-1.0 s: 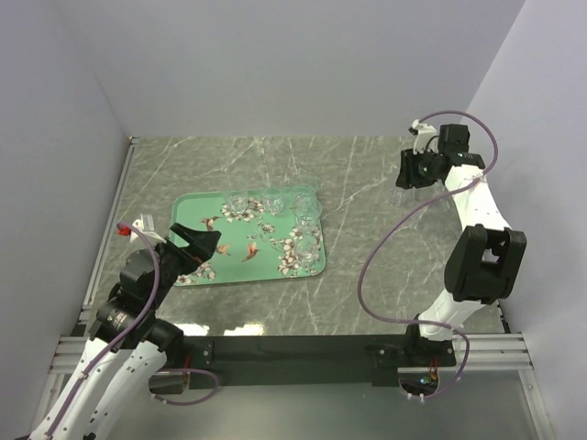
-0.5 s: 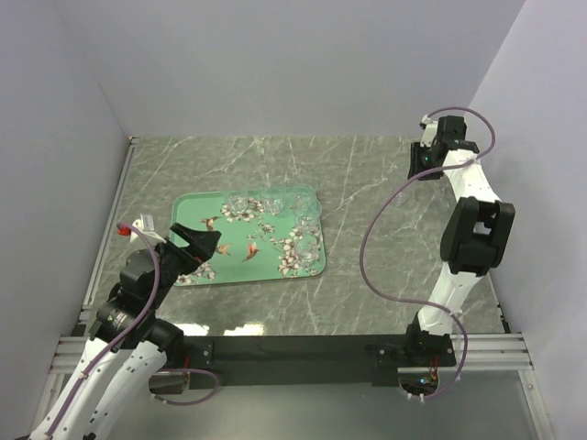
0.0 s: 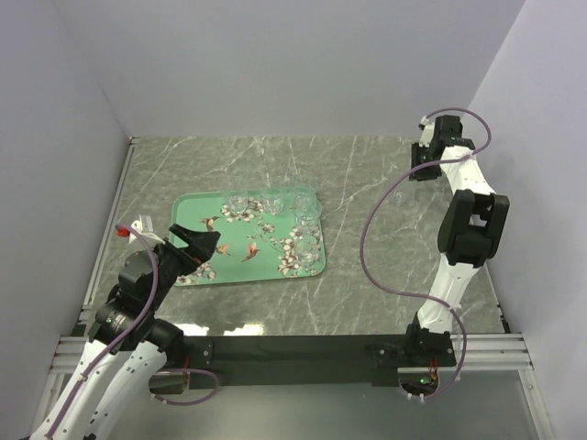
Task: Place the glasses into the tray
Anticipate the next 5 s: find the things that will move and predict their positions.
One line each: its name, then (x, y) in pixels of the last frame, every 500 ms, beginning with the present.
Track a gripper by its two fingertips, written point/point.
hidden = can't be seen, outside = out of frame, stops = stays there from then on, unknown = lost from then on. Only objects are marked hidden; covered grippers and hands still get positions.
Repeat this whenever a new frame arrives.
clear drinking glass: (398, 190) (398, 190) (396, 185) (391, 172) (354, 171) (327, 180) (320, 181) (316, 184) (302, 190) (288, 199) (264, 214)
robot's left gripper: (197, 246)/(217, 232) (199, 246)/(219, 232) (202, 244)/(222, 231) (209, 239)/(229, 226) (220, 228)/(240, 217) (239, 211)/(260, 202) (284, 187)/(309, 180) (304, 181)/(305, 180) (282, 185)/(282, 185) (268, 201)/(269, 201) (250, 214)/(250, 213)
robot's right gripper: (410, 179)/(417, 180) (411, 188)/(413, 188) (413, 191)/(413, 191) (409, 161)/(409, 161) (363, 158)/(363, 158) (340, 165)/(340, 165) (334, 164)/(334, 164) (330, 167)/(330, 167) (305, 181)/(322, 170) (316, 191)/(326, 174) (337, 195)/(347, 179)

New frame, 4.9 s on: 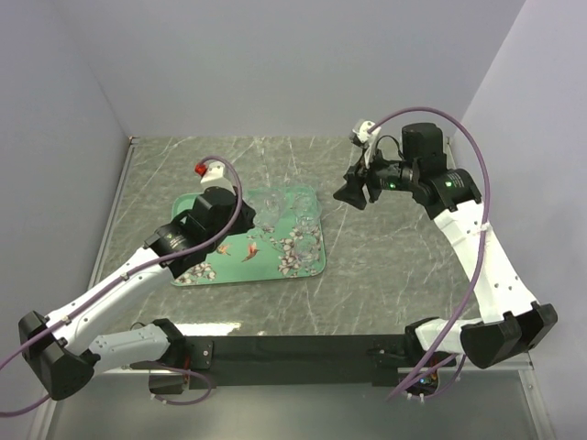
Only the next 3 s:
clear drinking glass: (265, 213) (260, 222) (271, 225) stops
robot's left gripper: (252, 211)/(252, 211) (243, 224)/(244, 224) (255, 230)/(255, 230) (254, 223)/(274, 219) (228, 213)/(257, 205) (185, 220)/(217, 208) (169, 227)/(201, 213)
robot's right gripper: (334, 194)/(344, 177) (348, 200)/(360, 187) (355, 202)/(368, 190) (362, 203)/(376, 191) (384, 194)/(414, 184) (412, 180)/(448, 182) (424, 184)/(460, 189)

